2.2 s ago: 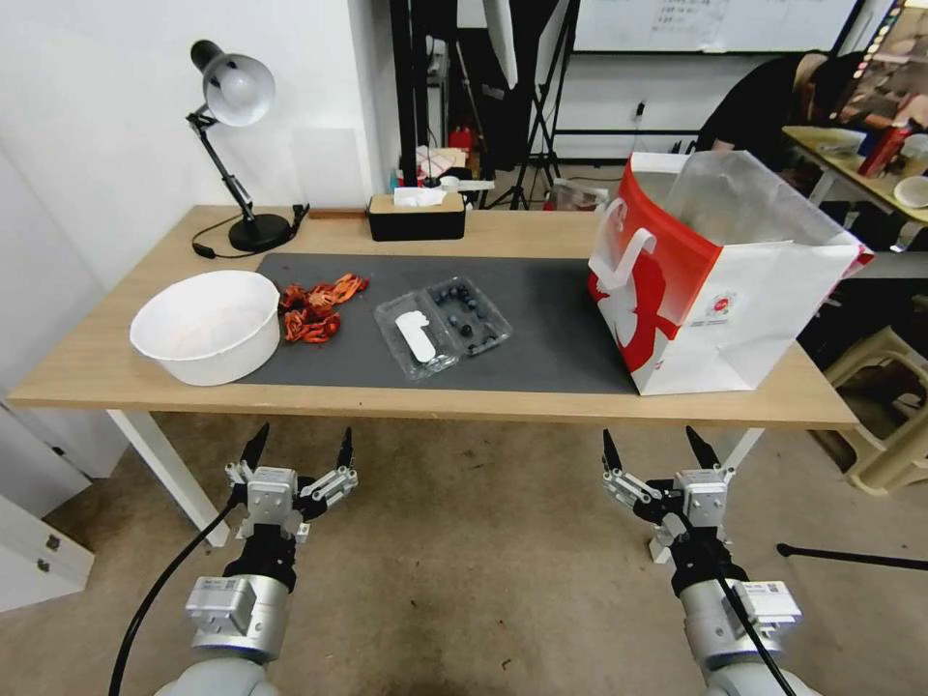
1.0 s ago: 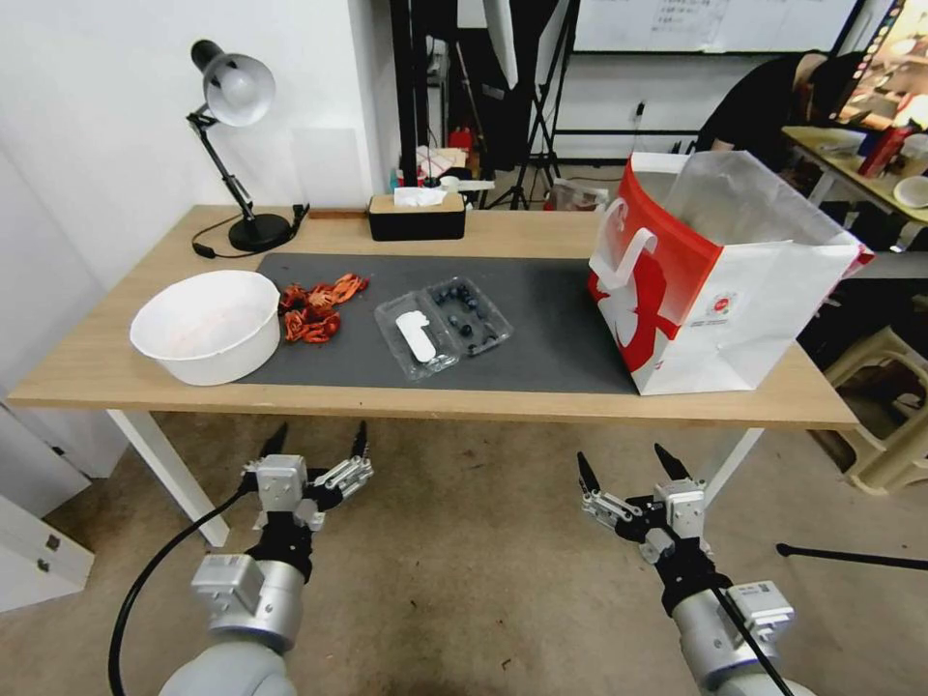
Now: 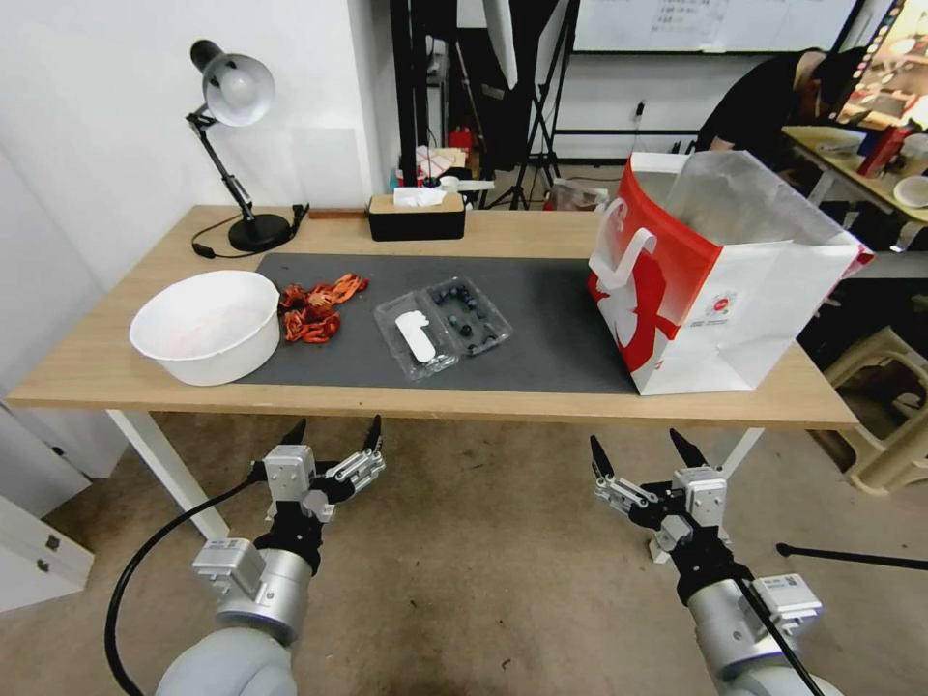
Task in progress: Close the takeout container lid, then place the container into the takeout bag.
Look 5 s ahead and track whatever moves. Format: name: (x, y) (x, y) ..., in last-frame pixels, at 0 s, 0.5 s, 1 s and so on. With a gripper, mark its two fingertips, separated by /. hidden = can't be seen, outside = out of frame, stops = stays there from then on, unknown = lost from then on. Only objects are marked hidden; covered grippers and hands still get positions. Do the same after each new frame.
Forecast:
clear plastic clamshell container: (442, 328) (442, 328) (442, 328) (442, 328) (442, 328) (443, 328) (445, 328) (450, 328) (459, 328) stops
robot's left gripper: (308, 423)/(379, 418) (305, 429)/(375, 425) (293, 433)/(364, 428) (288, 444)/(358, 437) stops
robot's right gripper: (670, 432)/(593, 439) (635, 369)/(570, 383) (570, 308)/(518, 321) (530, 305)/(482, 321) (524, 302)/(479, 323) (526, 300)/(484, 323) (527, 301)/(486, 326) (536, 308)/(495, 334) (538, 316)/(497, 344) (538, 325)/(498, 353) (537, 325)/(496, 353)

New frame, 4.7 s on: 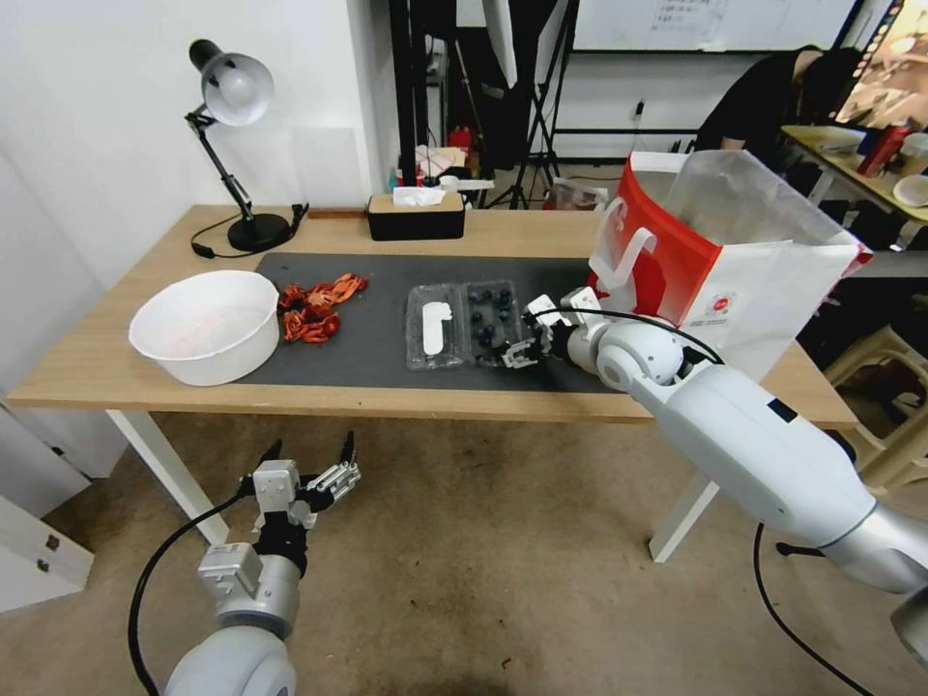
robot's left gripper: (284, 442)/(352, 434) (285, 444)/(353, 436) (286, 443)/(354, 435) (285, 437)/(354, 429) (295, 432)/(363, 422) (319, 432)/(378, 413) (394, 389)/(422, 347) (444, 372)/(470, 327) (452, 373)/(481, 330) stops
robot's right gripper: (538, 326)/(497, 353) (537, 324)/(496, 351) (540, 314)/(497, 338) (562, 263)/(508, 277) (608, 334)/(545, 344) (629, 437)/(561, 447) (604, 452)/(536, 464) (600, 461)/(532, 474) stops

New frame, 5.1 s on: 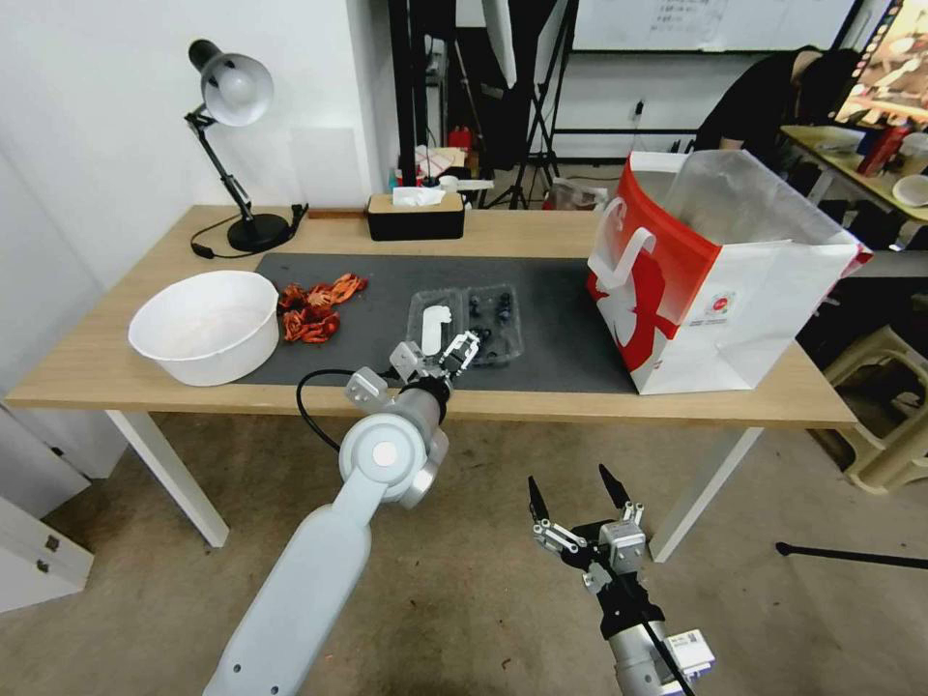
clear plastic clamshell container: (464, 326) (464, 326) (478, 315) (493, 319) stops
robot's left gripper: (449, 374)/(478, 332) (440, 366)/(467, 324) (445, 327)/(470, 289) (488, 323)/(517, 286) (492, 343)/(517, 315) (490, 335)/(497, 328) (489, 335)/(490, 335) (485, 337)/(485, 337) (484, 337)/(484, 337) (482, 336)/(482, 336) (460, 322)/(460, 321)
robot's right gripper: (599, 468)/(531, 480) (595, 474)/(527, 487) (592, 478)/(525, 492) (597, 480)/(529, 493) (599, 430)/(540, 438) (587, 340)/(558, 316) (566, 323)/(533, 291) (534, 328)/(494, 302) (529, 338)/(489, 314) (514, 337)/(496, 326) (504, 330)/(504, 330)

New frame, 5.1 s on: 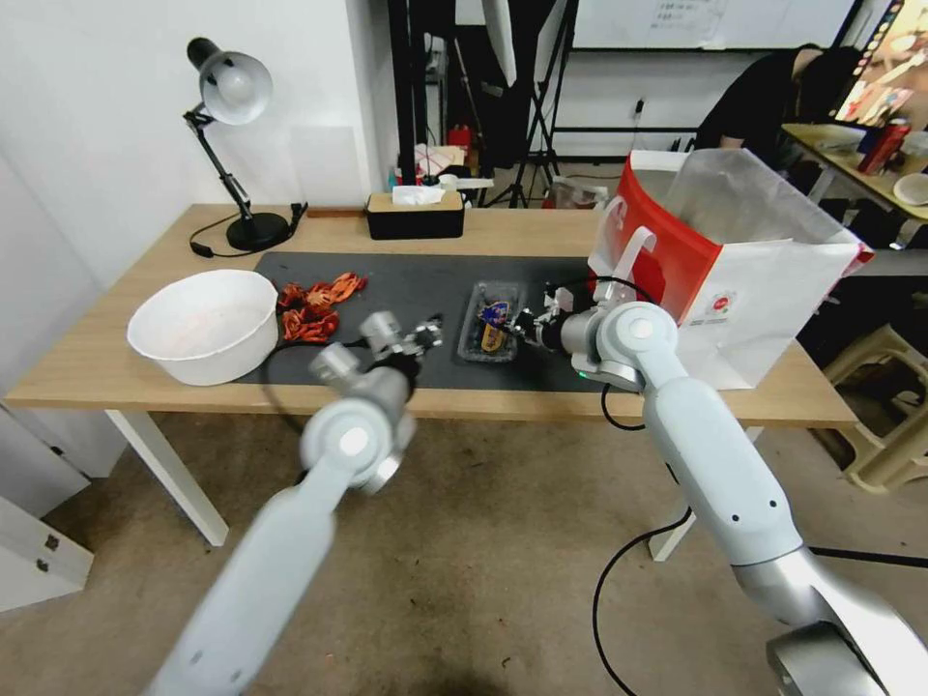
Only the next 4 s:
clear plastic clamshell container: (492, 322) (492, 286) (550, 246) (643, 210) (718, 181) hidden hidden hidden hidden
robot's left gripper: (443, 318)/(443, 318) (336, 362)/(370, 364) (284, 418)/(349, 421) (291, 431)/(355, 432) (295, 430)/(359, 431) (295, 427)/(359, 427) (298, 426)/(362, 425) (304, 431)/(367, 432) (304, 432)/(367, 433)
robot's right gripper: (503, 328)/(503, 327) (514, 300)/(514, 300) (535, 206)/(535, 206) (763, 93)/(762, 93) (776, 169)/(750, 158) (729, 183)/(664, 186) (691, 374)/(620, 385) (661, 456)/(594, 460) (661, 453)/(594, 458)

